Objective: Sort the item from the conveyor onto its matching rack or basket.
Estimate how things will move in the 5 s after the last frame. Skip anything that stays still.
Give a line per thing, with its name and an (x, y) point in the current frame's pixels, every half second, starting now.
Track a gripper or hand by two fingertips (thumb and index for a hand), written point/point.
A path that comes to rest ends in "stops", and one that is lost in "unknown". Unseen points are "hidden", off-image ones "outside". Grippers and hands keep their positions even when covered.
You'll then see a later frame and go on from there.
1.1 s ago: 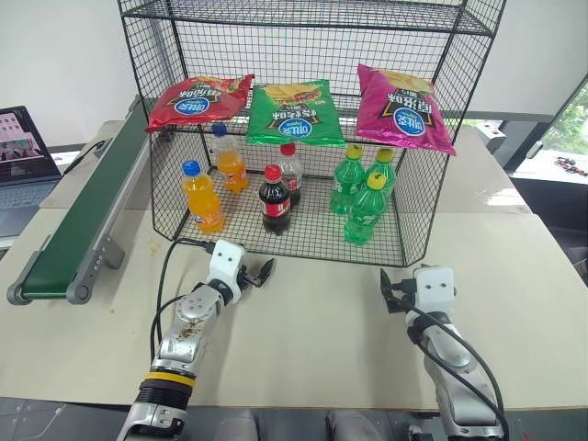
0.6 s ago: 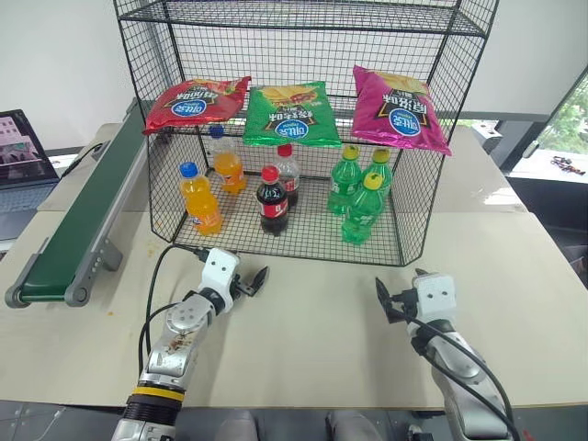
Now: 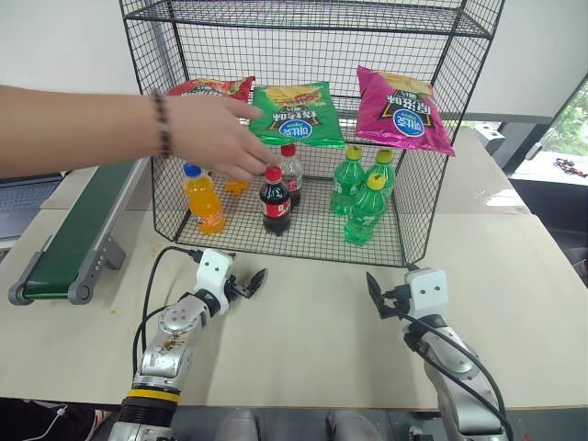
green chip bag: (294, 114) (99, 78) (98, 115) (122, 135) (100, 160) (92, 183) (74, 214) (56, 253) (44, 277) (90, 239) (199, 172)
left gripper: (235, 253)/(267, 268) (233, 250)/(266, 265) (228, 253)/(260, 267) (201, 256)/(221, 263) (135, 261)/(143, 265) (13, 274)/(28, 306) (2, 281)/(23, 312) (1, 279)/(17, 310) (5, 271)/(16, 296) (75, 228)/(79, 239) (201, 152)/(204, 161)
right gripper: (367, 271)/(407, 264) (366, 269)/(405, 262) (359, 268)/(399, 261) (330, 264)/(363, 245) (288, 262)/(309, 222) (257, 276)/(266, 221) (251, 273)/(258, 214) (250, 271)/(258, 213) (250, 267)/(258, 209) (272, 242)/(291, 190) (313, 194)/(353, 153)
human hand: (263, 113)/(280, 161) (97, 72)/(78, 87) (88, 108)/(86, 120) outside outside outside outside outside outside outside outside

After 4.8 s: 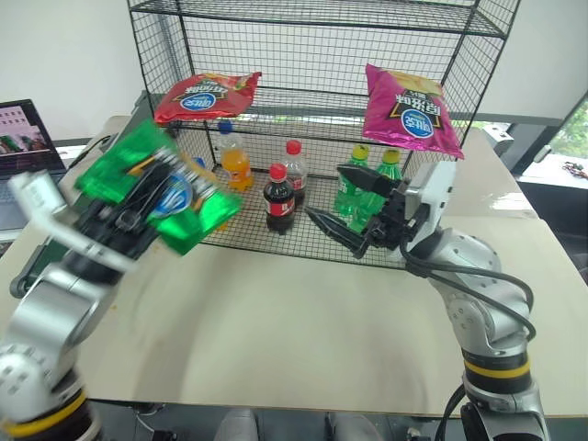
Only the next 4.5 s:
green chip bag: (158, 186) (260, 149) (298, 120) (291, 110) (311, 108) stops
left gripper: (170, 163)/(174, 173) (248, 135)/(250, 143) (282, 104)/(283, 112) (277, 93)/(280, 101) (321, 47)/(315, 113) (319, 80)/(314, 141) (319, 98)/(315, 140) (308, 123)/(307, 136) (295, 132)/(290, 147) (277, 158)/(265, 185)
right gripper: (304, 209)/(336, 166) (327, 172)/(377, 132) (333, 161)/(390, 122) (339, 152)/(396, 118) (335, 156)/(392, 122) (335, 158)/(390, 126) (332, 162)/(386, 130) (332, 162)/(386, 130) (332, 177)/(383, 146) (332, 205)/(379, 177)

